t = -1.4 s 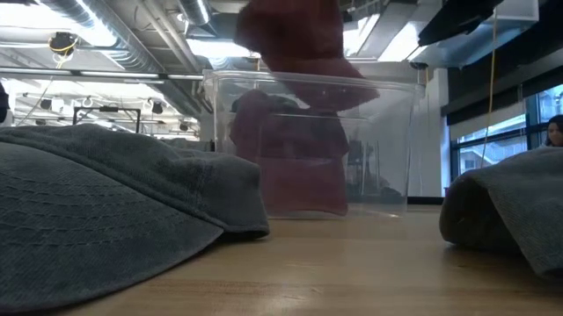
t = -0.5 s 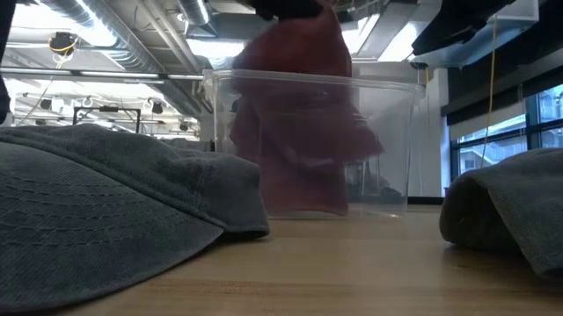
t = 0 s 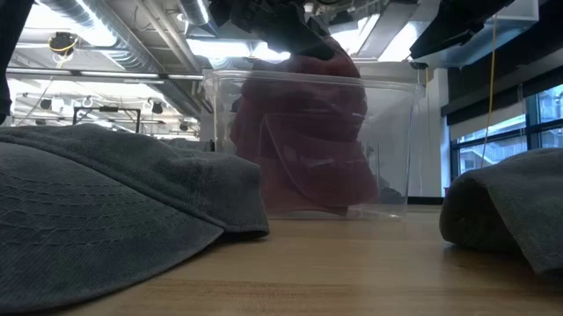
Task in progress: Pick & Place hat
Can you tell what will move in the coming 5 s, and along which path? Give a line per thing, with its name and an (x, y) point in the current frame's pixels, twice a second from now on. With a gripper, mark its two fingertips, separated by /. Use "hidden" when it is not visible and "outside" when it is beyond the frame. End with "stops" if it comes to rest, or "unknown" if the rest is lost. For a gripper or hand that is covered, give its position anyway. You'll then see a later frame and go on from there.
red baseball cap: (313, 123) (319, 130) (325, 138) stops
gray baseball cap: (512, 209) (512, 209) (512, 209) (512, 209) (512, 209) (512, 209) (512, 209) (510, 209) (508, 175) (510, 90) (484, 44)
robot's left gripper: (333, 57)/(331, 56) (331, 83)/(329, 82) (332, 73)/(329, 71) (313, 22)/(314, 11) (273, 14)/outside (251, 16)/outside (249, 16)/outside (249, 17)/outside (249, 17)/outside (250, 15)/outside outside
robot's right gripper: (412, 53)/(414, 58) (411, 57)/(412, 61) (412, 60)/(413, 63) (415, 64)/(416, 67) (413, 86)/(409, 91) (434, 72)/(420, 90) (488, 111)/(458, 127) (548, 171)/(500, 182) (554, 247)/(527, 243) (527, 135)/(525, 136) outside

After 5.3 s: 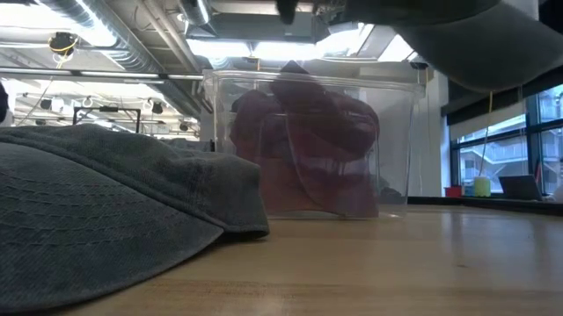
gray baseball cap: (457, 32) (441, 29) (425, 27) (411, 28) (333, 26) (310, 58) (295, 72) (285, 76) hidden hidden hidden
robot's left gripper: outside outside outside outside outside (317, 12)/(318, 12) (299, 38)/(299, 38) (292, 31)/(292, 31) (303, 73)/(303, 73) (286, 106)/(287, 106) (280, 108)/(284, 108)
robot's right gripper: outside outside outside outside outside (440, 29)/(439, 32) (441, 45)/(441, 47) stops

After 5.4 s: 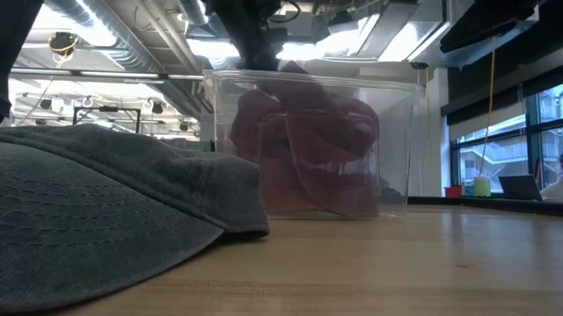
gray baseball cap: (116, 211) (116, 211) (116, 211) (116, 211) (117, 209) (112, 204) (120, 171) (218, 84) (321, 24) (315, 50) (308, 72)
robot's left gripper: (273, 94)/(280, 95) (269, 65)/(274, 57) (197, 73)/(190, 46) (161, 138)/(143, 113) (136, 223)/(112, 225) (124, 233)/(116, 235) (125, 124)/(125, 124) outside outside outside (307, 44)/(307, 44)
robot's right gripper: (444, 47)/(444, 51) (446, 76)/(447, 78) (441, 86)/(442, 89) (438, 82)/(440, 87) (438, 82)/(440, 86) (438, 82)/(440, 87) (440, 84)/(441, 89) (434, 71)/(434, 79) (425, 50)/(423, 60) (425, 52)/(424, 61) (424, 54)/(424, 62)

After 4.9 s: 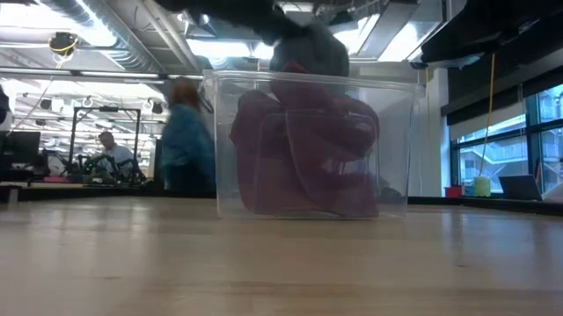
gray baseball cap: (310, 70) (304, 77) (298, 84) (293, 90) hidden hidden hidden hidden hidden hidden hidden
robot's left gripper: (306, 28)/(306, 28) (296, 68)/(296, 68) (293, 38)/(293, 38) (296, 54)/(296, 54) (299, 89)/(299, 89) (278, 109)/(279, 109) (285, 117)/(286, 117) (271, 120)/(272, 121) (271, 110)/(272, 111) (281, 103)/(283, 102) (282, 134)/(284, 133)
robot's right gripper: (424, 54)/(424, 61) (428, 67)/(430, 72) (431, 71)/(432, 75) (437, 83)/(438, 82) (438, 84)/(438, 83) (438, 84)/(439, 83) (442, 87)/(440, 87) (442, 87)/(441, 87) (439, 80)/(440, 81) (432, 80)/(439, 85) (425, 87)/(435, 90)

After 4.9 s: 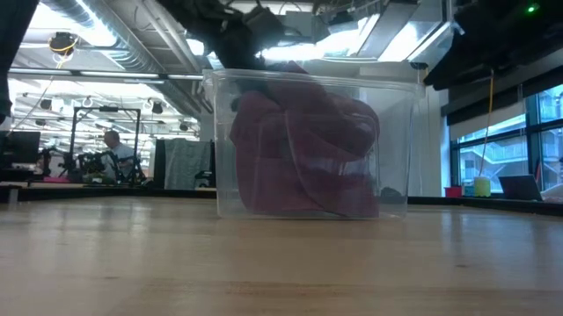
robot's left gripper: (283, 128)/(284, 128) (276, 121)/(278, 121) (283, 118)/(284, 117) (277, 111)/(279, 110) (268, 110)/(276, 106) (238, 62)/(244, 53) (197, 84)/(200, 73) (183, 103)/(184, 93) (172, 104)/(173, 93) (163, 101)/(163, 90) (159, 98)/(159, 86)
robot's right gripper: (427, 85)/(436, 89) (419, 90)/(431, 94) (414, 93)/(426, 100) (415, 93)/(426, 100) (414, 90)/(426, 98) (403, 46)/(403, 68) (433, 80)/(425, 100) (436, 74)/(428, 89) (442, 68)/(434, 85) (442, 78)/(434, 93) (443, 77)/(434, 93)

